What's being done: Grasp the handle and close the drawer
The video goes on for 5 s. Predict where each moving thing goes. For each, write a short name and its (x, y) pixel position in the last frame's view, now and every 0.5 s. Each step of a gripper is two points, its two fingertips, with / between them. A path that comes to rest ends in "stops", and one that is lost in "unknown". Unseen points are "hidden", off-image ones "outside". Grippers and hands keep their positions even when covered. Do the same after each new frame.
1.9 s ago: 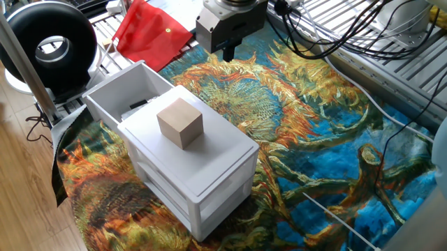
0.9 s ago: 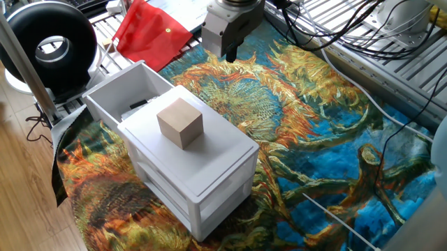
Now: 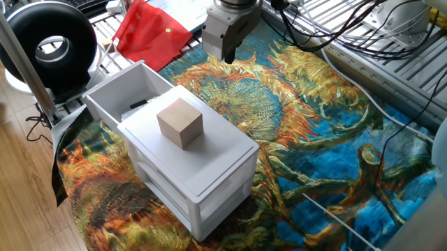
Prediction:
gripper: (229, 60)/(231, 59) (229, 62)/(231, 60) (230, 64)/(232, 63) (228, 59)/(231, 57) (232, 58)/(234, 57) (237, 64)/(239, 62) (236, 65)/(238, 63) (229, 61)/(231, 60) (198, 56)/(200, 55) (192, 61)/(194, 60) (197, 58)/(199, 57)

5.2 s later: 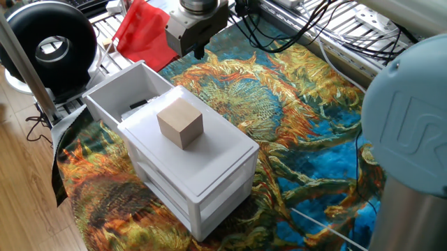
gripper: (199, 56)/(201, 55) (202, 55)/(204, 53) (184, 46)/(186, 44) (165, 50)/(167, 49) (156, 54)/(158, 53) (150, 55)/(152, 54) (158, 54)/(160, 53) (162, 53)/(164, 52) (162, 54)/(164, 53) (141, 59)/(144, 57) (132, 57)/(135, 55)

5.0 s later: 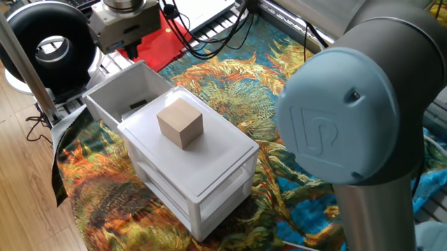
gripper: (133, 57)/(135, 56) (124, 56)/(127, 55) (112, 57)/(129, 51) (108, 60)/(124, 54) (100, 67)/(117, 62) (101, 72)/(118, 66) (103, 75)/(120, 68) (103, 77)/(120, 70) (103, 80)/(120, 73) (106, 82)/(118, 77) (109, 82)/(118, 79)

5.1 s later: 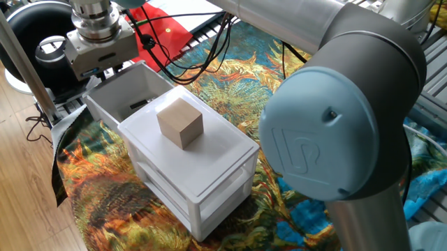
white plastic drawer: (136, 106) (137, 107) (139, 109) (142, 111) (144, 113) (146, 115) (148, 117) (151, 120) (154, 122) (155, 123) (158, 125)
white plastic drawer cabinet: (190, 161) (191, 162) (191, 162) (192, 163) (192, 164) (193, 166) (194, 167) (195, 168) (193, 167) (195, 168) (198, 171)
wooden cube: (180, 123) (181, 124) (182, 125) (182, 125) (183, 126) (184, 128) (185, 129) (185, 130) (184, 128) (185, 130) (189, 133)
gripper: (112, 81)/(115, 80) (114, 82)/(117, 81) (115, 84)/(117, 83) (117, 86)/(120, 85) (119, 87)/(122, 86) (120, 88)/(123, 87) (122, 87)/(125, 86) (126, 91)/(129, 89) (130, 96)/(133, 95) stops

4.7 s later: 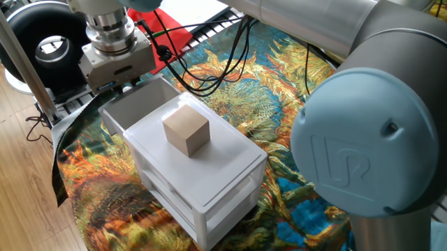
white plastic drawer: (156, 123) (159, 126) (162, 129) (165, 131) (168, 134) (170, 136) (172, 138) (174, 140) (178, 143) (181, 146) (182, 146)
white plastic drawer cabinet: (196, 169) (198, 172) (199, 173) stops
wooden cube: (186, 130) (189, 134) (191, 136) (191, 137) stops
gripper: (132, 97)/(134, 96) (133, 97)/(135, 96) (134, 97)/(137, 95) (136, 98)/(139, 97) (138, 99)/(141, 98) (142, 103)/(144, 102) (145, 107)/(148, 106) (146, 108)/(149, 107) (148, 108)/(150, 106) (148, 109)/(151, 108) (153, 114)/(156, 112)

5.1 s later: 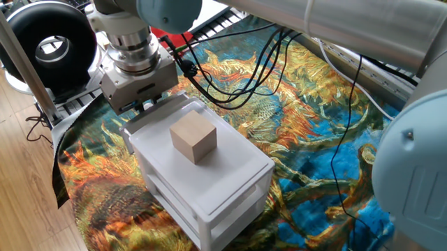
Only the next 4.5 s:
white plastic drawer: (182, 146) (184, 148) (189, 152) (194, 157) (197, 160) (200, 160) (200, 160) (199, 160) stops
white plastic drawer cabinet: (201, 175) (203, 176) (204, 178) stops
wooden cube: (193, 137) (196, 139) (197, 140) (198, 141) (199, 142) (201, 143) (202, 142) (201, 143) (199, 141) (198, 139)
gripper: (154, 114)/(156, 112) (155, 115)/(157, 113) (154, 116)/(157, 114) (160, 120)/(163, 119) (164, 122)/(166, 120) (167, 123)/(170, 121) (170, 125)/(173, 124) (167, 125)/(170, 123) (163, 123)/(165, 121) (162, 123)/(165, 122)

